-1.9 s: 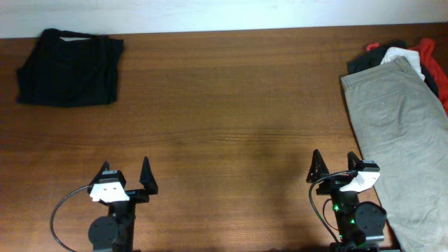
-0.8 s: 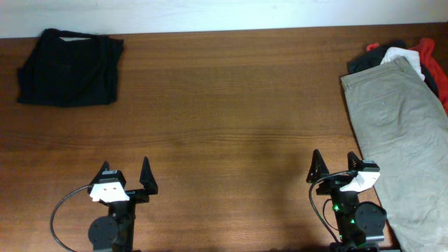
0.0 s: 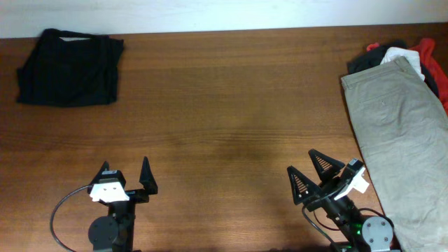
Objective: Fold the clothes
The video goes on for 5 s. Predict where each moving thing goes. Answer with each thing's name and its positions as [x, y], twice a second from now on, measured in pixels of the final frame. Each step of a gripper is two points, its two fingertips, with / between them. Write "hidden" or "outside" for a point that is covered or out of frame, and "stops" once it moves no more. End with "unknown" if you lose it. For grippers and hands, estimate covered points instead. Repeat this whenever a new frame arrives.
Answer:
khaki shorts: [408, 147] [408, 147] [408, 147] [408, 147] [408, 147] [408, 147] [416, 133] [274, 109] [221, 122] stops
left gripper: [106, 161]/[146, 157] [106, 161]/[146, 157] [106, 161]/[146, 157] [106, 161]/[146, 157] [106, 161]/[146, 157] [106, 161]/[146, 157] [106, 161]/[146, 157] [106, 161]/[146, 157] [106, 161]/[146, 157] [106, 161]/[146, 157] [130, 147]/[170, 166]
right gripper: [289, 167]/[311, 150] [318, 112]/[328, 116] [333, 84]/[340, 96] [340, 85]/[344, 98] [339, 89]/[343, 97] [342, 91]/[344, 94] [363, 72]/[366, 75] [212, 42]/[215, 45] [188, 88]/[194, 107] [336, 53]/[329, 72] [336, 53]/[328, 73]

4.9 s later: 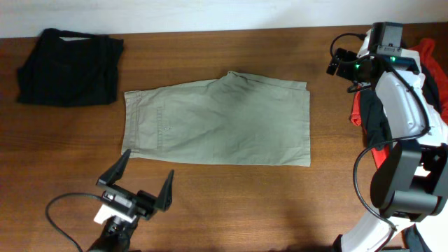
khaki shorts: [221, 122] [221, 122] [221, 122] [221, 122] [222, 122] [214, 124] [179, 125] [177, 128] [187, 131] [194, 133] [205, 133]
left gripper: [130, 149]/[173, 169] [131, 137]/[159, 151] [132, 126]/[145, 133] [135, 116]/[136, 119] [141, 116]/[141, 119] [128, 123]/[129, 126] [112, 90]/[112, 94] [152, 86]/[153, 89] [183, 104]/[185, 106] [191, 110]/[193, 112] [192, 111]/[194, 114]

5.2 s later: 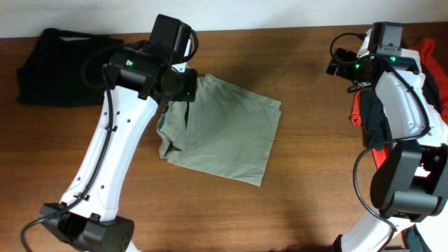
khaki shorts: [218, 130] [143, 133] [159, 134] [160, 136] [160, 137] [160, 137] [160, 137] [160, 137] [160, 137] [160, 137] [174, 131]
left gripper: [175, 99]/[177, 102] [89, 98]/[91, 100] [151, 102]/[153, 104] [175, 119]/[178, 121] [178, 124]/[189, 124] [198, 160]/[207, 147] [199, 106]/[210, 106] [175, 113]/[183, 114] [150, 119]/[156, 122] [126, 126]/[130, 130] [138, 127]/[140, 130]

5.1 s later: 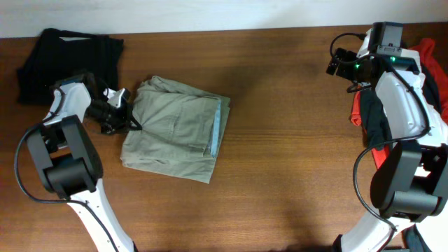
khaki shorts: [176, 130] [125, 69] [100, 51] [83, 48] [77, 53] [74, 61] stops
left gripper: [140, 127]/[141, 130] [91, 70]/[93, 73] [68, 52]/[69, 55] [53, 47]/[54, 50] [43, 54]/[45, 57] [46, 67]/[49, 69] [80, 72]/[85, 81] [152, 52]/[152, 85] [136, 117]/[162, 133] [120, 162]/[164, 164] [119, 156]/[161, 161]

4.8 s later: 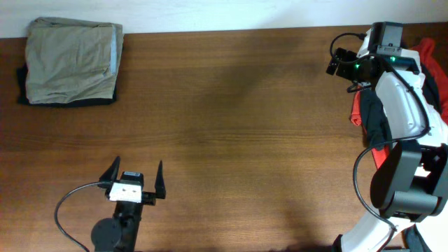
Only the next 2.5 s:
right gripper: [336, 53]/[328, 73] [336, 53]/[328, 73] [375, 24]/[366, 55] [358, 66]/[365, 87] [341, 107]/[364, 119] [324, 149]/[363, 151]

